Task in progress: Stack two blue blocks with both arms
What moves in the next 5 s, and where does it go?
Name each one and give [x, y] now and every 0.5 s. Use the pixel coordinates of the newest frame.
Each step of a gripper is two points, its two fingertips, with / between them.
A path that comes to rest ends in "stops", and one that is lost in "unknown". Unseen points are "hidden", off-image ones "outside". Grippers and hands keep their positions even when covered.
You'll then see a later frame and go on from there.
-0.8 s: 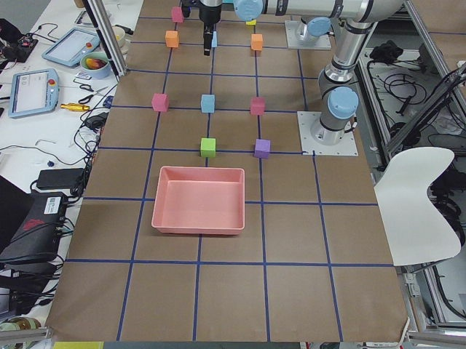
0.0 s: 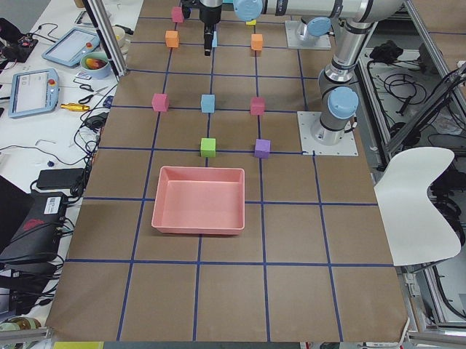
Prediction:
light blue block: [211, 39] [211, 39] [211, 39] [211, 39] [211, 39] [211, 39] hidden hidden hidden [189, 68] [190, 68]
right gripper: [208, 55]/[208, 48] [208, 55]/[208, 48] [211, 55]/[212, 47] [212, 55]/[212, 47] [211, 56]/[212, 48] [211, 56]/[211, 49] [207, 64]/[208, 56] [205, 78]/[206, 70] [203, 93]/[204, 85] [203, 101]/[203, 93] [205, 105]/[205, 96]
left gripper: outside outside outside outside outside [210, 41]/[210, 36] [207, 38]/[207, 32] [198, 44]/[199, 38] [190, 54]/[190, 48] [188, 69]/[188, 63] [186, 64]/[186, 57]

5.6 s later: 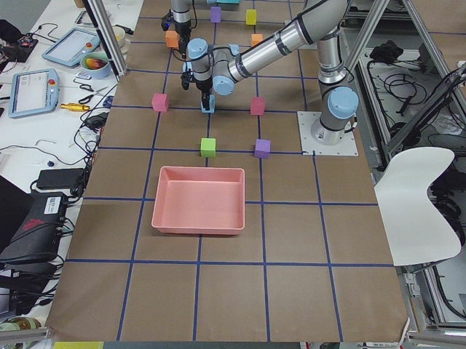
light blue block: [208, 103] [203, 97] [199, 90] [185, 62] [185, 58] stops
right gripper: [207, 108]/[207, 99] [202, 101]/[202, 93] [197, 93]/[197, 85] [182, 66]/[183, 58] [183, 62]/[183, 55] [184, 60]/[185, 53] [186, 62]/[187, 55] [185, 63]/[186, 54] [180, 57]/[181, 49] [184, 54]/[185, 47] [202, 57]/[203, 50]

